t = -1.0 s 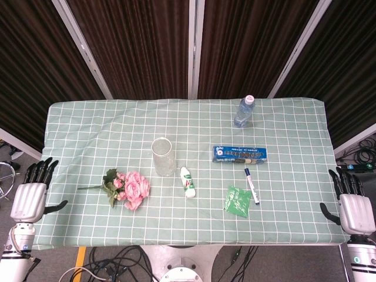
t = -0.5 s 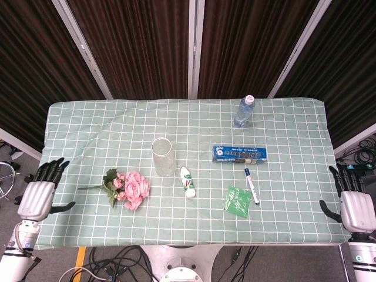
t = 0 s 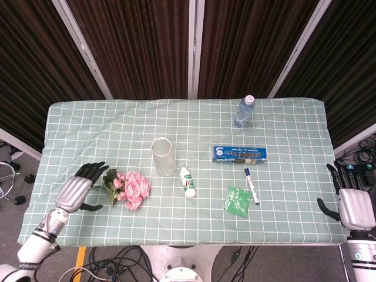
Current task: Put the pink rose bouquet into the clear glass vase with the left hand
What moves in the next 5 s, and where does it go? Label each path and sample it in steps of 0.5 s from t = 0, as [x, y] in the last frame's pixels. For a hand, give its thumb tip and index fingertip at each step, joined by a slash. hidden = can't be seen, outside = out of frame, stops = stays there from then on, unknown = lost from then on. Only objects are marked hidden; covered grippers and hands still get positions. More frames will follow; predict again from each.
pink rose bouquet: [125, 189] [125, 189] [125, 189] [123, 190] [116, 194] [109, 183] [79, 145] [70, 107] [99, 94] [136, 105] [153, 113]
left robot hand: [102, 206]/[109, 167] [122, 206]/[134, 169] [129, 207]/[145, 172] [132, 204]/[144, 175] [132, 200]/[136, 182] [126, 184]/[127, 169] [96, 143]/[92, 127] [86, 108]/[69, 89] [108, 94]/[88, 73] [147, 104]/[132, 86] [164, 113]/[151, 96]
right robot hand: [318, 199]/[327, 164] [316, 198]/[325, 164] [318, 199]/[326, 164] [321, 200]/[330, 166] [324, 202]/[334, 167] [325, 202]/[334, 167] [323, 202]/[332, 168] [323, 204]/[332, 170] [325, 204]/[334, 170] [331, 205]/[340, 172] [328, 206]/[338, 172]

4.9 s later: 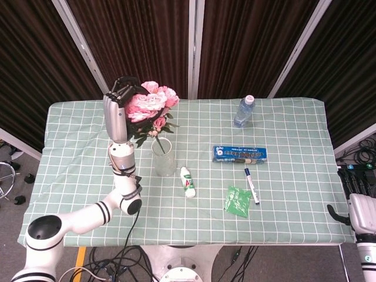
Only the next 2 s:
pink rose bouquet: [151, 110] [162, 124] [166, 128] stops
left robot hand: [162, 110]/[148, 93] [170, 128]/[163, 108] [156, 128]/[135, 92] [121, 135]/[93, 90] [86, 151]/[63, 108]

